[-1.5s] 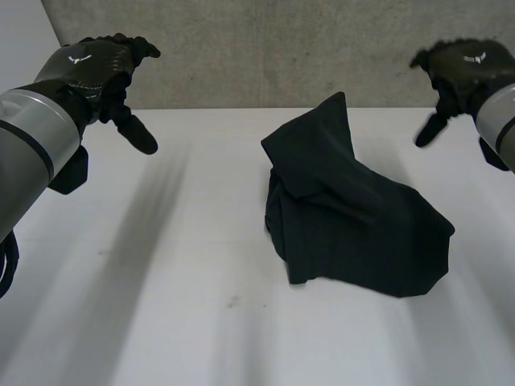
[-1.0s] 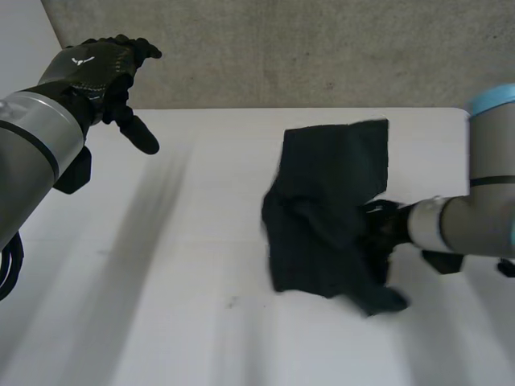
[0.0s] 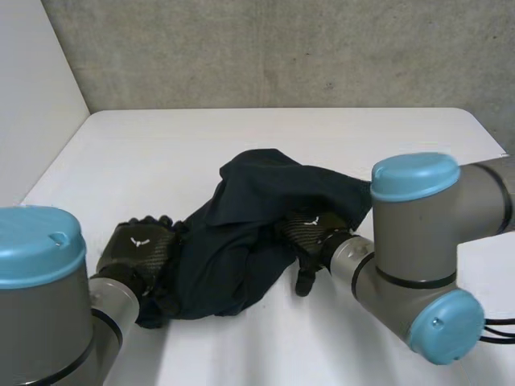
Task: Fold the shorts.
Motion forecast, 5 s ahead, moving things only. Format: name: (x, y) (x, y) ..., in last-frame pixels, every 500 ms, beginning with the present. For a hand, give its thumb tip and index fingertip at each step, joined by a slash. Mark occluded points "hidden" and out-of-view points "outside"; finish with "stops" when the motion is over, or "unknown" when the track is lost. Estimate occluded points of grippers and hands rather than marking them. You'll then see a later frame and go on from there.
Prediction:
dark shorts: (245, 233) (247, 226) (249, 219) (251, 208) (250, 185) (251, 207) (244, 217) (242, 216) (238, 214) (246, 168) (254, 121)
left robot hand: (174, 310)/(185, 227) (177, 258)/(186, 190) (180, 206)/(187, 153) (182, 170)/(188, 129) (182, 197)/(188, 160) (188, 221)/(196, 184) (138, 241)/(149, 153) (132, 287)/(158, 218) (135, 249)/(145, 225) (122, 160)/(130, 140) (108, 71)/(115, 54)
right robot hand: (302, 292)/(278, 231) (312, 242)/(292, 193) (322, 191)/(305, 156) (332, 159)/(317, 133) (337, 199)/(320, 165) (330, 216)/(311, 176) (344, 252)/(325, 193) (339, 291)/(317, 227) (330, 247)/(316, 219) (347, 166)/(335, 138) (363, 84)/(353, 58)

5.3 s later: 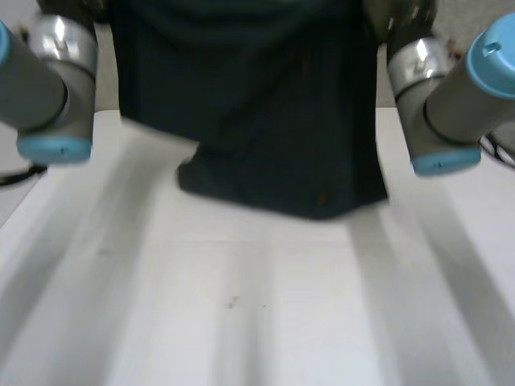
dark shorts: (259, 93) (263, 155) (268, 216) (272, 277) (272, 278) (270, 277) (263, 276) (261, 276) (258, 277) stops
left robot hand: (100, 18)/(106, 3) (122, 105)/(136, 77) (145, 192)/(165, 150) (167, 280)/(195, 224) (200, 240)/(221, 205) (216, 209)/(231, 191) (188, 222)/(203, 198) (183, 230)/(199, 204) (166, 251)/(182, 226) (152, 274)/(170, 232) (164, 336)/(180, 293)
right robot hand: (373, 35)/(365, 10) (382, 132)/(367, 102) (391, 229)/(370, 194) (399, 326)/(373, 286) (396, 324)/(370, 282) (394, 322)/(368, 278) (393, 324)/(366, 278) (392, 326)/(366, 280) (391, 327)/(365, 281) (392, 323)/(367, 276) (389, 314)/(368, 263)

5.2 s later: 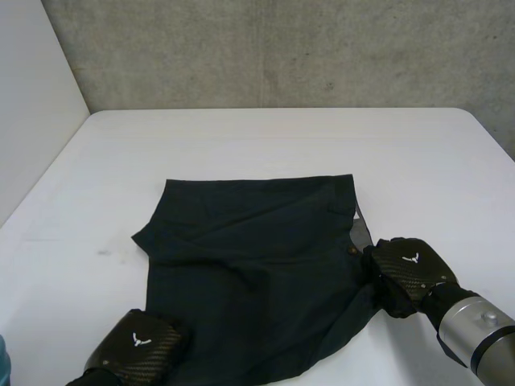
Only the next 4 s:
dark shorts: (253, 277) (255, 267) (269, 285) (279, 281) (281, 251) (287, 235) (279, 235) (291, 236) (299, 236)
left robot hand: (172, 372)/(187, 337) (158, 322)/(175, 282) (160, 353)/(172, 321) (172, 315)/(182, 289) (185, 198)/(196, 169) (196, 184)/(208, 148) (180, 235)/(193, 191) (166, 251)/(181, 186) (157, 246)/(173, 170)
right robot hand: (387, 309)/(367, 257) (390, 338)/(358, 275) (422, 356)/(390, 296) (419, 304)/(394, 257) (380, 211)/(362, 177) (362, 185)/(348, 150) (386, 238)/(366, 197) (410, 247)/(393, 211) (344, 239)/(323, 203)

